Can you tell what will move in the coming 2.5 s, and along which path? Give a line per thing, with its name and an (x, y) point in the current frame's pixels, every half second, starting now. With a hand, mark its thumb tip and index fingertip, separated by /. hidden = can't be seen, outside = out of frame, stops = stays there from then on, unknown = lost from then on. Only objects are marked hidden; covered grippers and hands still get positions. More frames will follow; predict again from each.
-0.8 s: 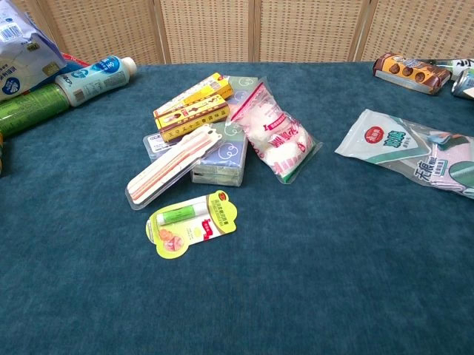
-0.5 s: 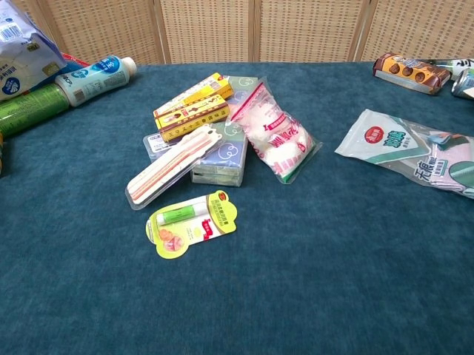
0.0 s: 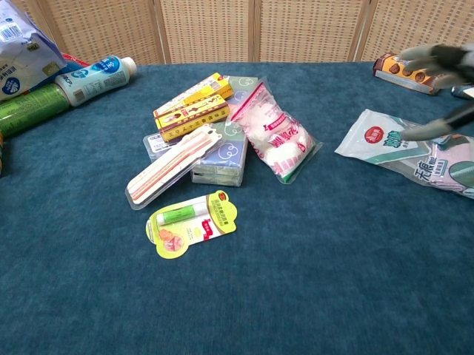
pink and white plastic bag of seasoning: (276, 133) (276, 133) (275, 133) (279, 136) (297, 109) (315, 61)
right robot hand: (402, 135)/(399, 55) (296, 153)/(301, 88) (271, 151)/(282, 90) (253, 145)/(271, 95) (256, 109)/(283, 69) (269, 64)/(298, 20)

